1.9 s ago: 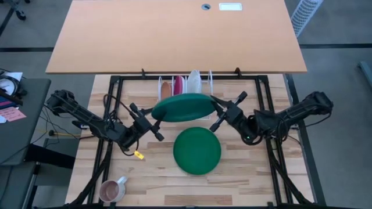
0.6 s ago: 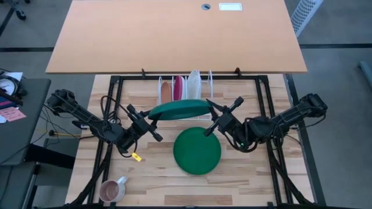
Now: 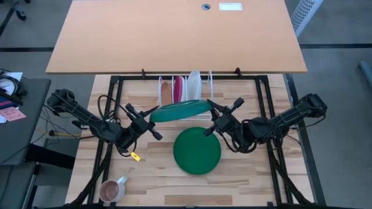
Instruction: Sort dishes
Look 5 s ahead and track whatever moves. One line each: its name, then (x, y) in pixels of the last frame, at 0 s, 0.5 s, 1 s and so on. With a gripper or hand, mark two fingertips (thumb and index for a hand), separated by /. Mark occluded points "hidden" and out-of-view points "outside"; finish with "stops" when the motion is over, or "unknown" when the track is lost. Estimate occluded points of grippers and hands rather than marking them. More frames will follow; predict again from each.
dark green plate: (181, 111) (181, 111) (183, 114) (153, 109) (123, 103) (122, 78) (141, 80) (167, 122) (171, 165) (166, 180) (173, 170)
robot's left gripper: (161, 109)/(162, 110) (159, 107)/(160, 109) (159, 108)/(160, 109) (146, 113)/(147, 115) (126, 98)/(126, 99) (114, 70)/(114, 71) (132, 77)/(133, 78) (158, 92)/(159, 93) (169, 157)/(168, 157) (166, 177)/(166, 176) (172, 164)/(172, 163)
robot's right gripper: (207, 98)/(208, 97) (209, 99)/(212, 96) (215, 105)/(219, 101) (232, 116)/(236, 111) (234, 116)/(238, 112) stops

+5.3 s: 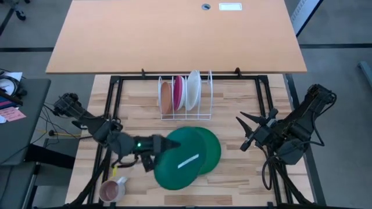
dark green plate: (180, 158) (185, 114) (190, 76) (192, 64) (194, 52) (208, 28) (197, 36) (197, 58) (199, 70) (201, 80) (203, 86)
human hand: outside outside outside outside outside outside (105, 192)/(120, 185) (135, 187)/(147, 182) (150, 191)/(162, 185) (164, 191)/(176, 185) (173, 188)/(184, 182)
robot's left gripper: (180, 145)/(179, 145) (180, 102)/(180, 102) (175, 60)/(175, 61) (184, 59)/(183, 60) (182, 44)/(182, 44) (189, 3)/(189, 4) (185, 12)/(185, 13) (193, 39)/(193, 40) (196, 49)/(196, 49) (203, 63)/(203, 64) (205, 69)/(204, 70)
robot's right gripper: (237, 117)/(241, 112) (237, 117)/(241, 112) (237, 117)/(240, 112) (236, 117)/(240, 112) (231, 107)/(235, 103) (231, 103)/(235, 99) (230, 106)/(234, 102) (231, 100)/(235, 96) stops

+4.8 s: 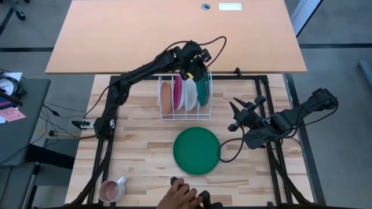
robot's left gripper: (205, 67)/(204, 68) (206, 69)/(204, 71) (206, 68)/(203, 72) (200, 64)/(198, 69) (181, 86)/(181, 91) (179, 115)/(180, 120) (175, 133)/(175, 138) (162, 134)/(163, 138) (166, 137)/(168, 144) (166, 136)/(168, 143) (168, 136)/(171, 143)
robot's right gripper: (230, 101)/(234, 97) (230, 101)/(234, 97) (230, 101)/(234, 97) (231, 101)/(235, 97) (231, 101)/(235, 97) (220, 122)/(222, 118) (222, 140)/(223, 135) (220, 134)/(221, 130) stops

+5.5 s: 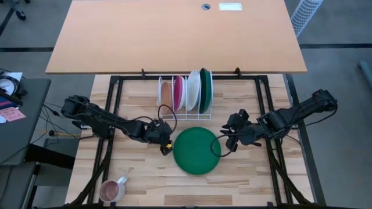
green plate: (197, 150) (197, 150) (196, 150) (194, 153) (191, 158) (187, 155) (178, 134) (167, 112) (163, 104) stops
robot's left gripper: (168, 133)/(172, 141) (169, 132)/(174, 140) (173, 135)/(178, 142) (174, 138)/(178, 145) (178, 141)/(179, 142) (182, 133)/(182, 133) (163, 108)/(163, 108) (140, 88)/(140, 88) stops
robot's right gripper: (220, 131)/(222, 127) (220, 129)/(222, 125) (220, 129)/(222, 125) (220, 129)/(222, 125) (220, 129)/(222, 125) (220, 128)/(222, 124) (219, 120)/(222, 117) stops

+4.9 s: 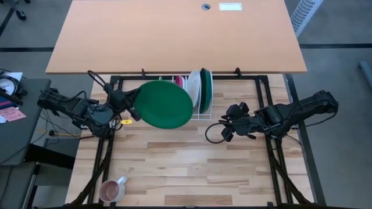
green plate: (163, 105) (163, 105) (163, 104) (161, 102) (159, 99) (160, 100) (161, 100) (163, 97) (167, 102) (173, 119) (173, 117)
robot's left gripper: (140, 89)/(140, 89) (140, 89)/(140, 89) (139, 89)/(139, 89) (135, 85)/(135, 85) (136, 85)/(136, 85) (137, 86)/(137, 86) (138, 86)/(138, 86) (139, 82)/(139, 82) (145, 83)/(145, 83) (154, 97)/(154, 97) (154, 96)/(154, 96)
robot's right gripper: (218, 121)/(221, 117) (218, 119)/(221, 116) (218, 118)/(221, 114) (218, 118)/(221, 114) (218, 117)/(221, 114) (218, 117)/(221, 114) (218, 117)/(221, 114) (219, 114)/(221, 111) (219, 110)/(222, 106) (217, 115)/(219, 112) (215, 116)/(218, 113)

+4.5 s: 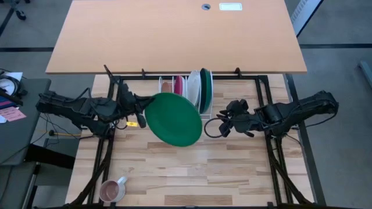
green plate: (173, 119) (173, 117) (174, 124) (173, 129) (161, 108) (108, 170) (105, 169) (114, 160) (120, 160) (124, 160) (126, 158)
robot's left gripper: (154, 97)/(154, 97) (154, 96)/(154, 96) (157, 102)/(157, 102) (154, 99)/(154, 99) (138, 80)/(138, 80) (119, 143)/(119, 143) (100, 141)/(100, 141) (74, 148)/(74, 148) (103, 148)/(103, 148) stops
robot's right gripper: (217, 115)/(219, 112) (215, 116)/(218, 113) (214, 114)/(217, 110) (214, 124)/(216, 120) stops

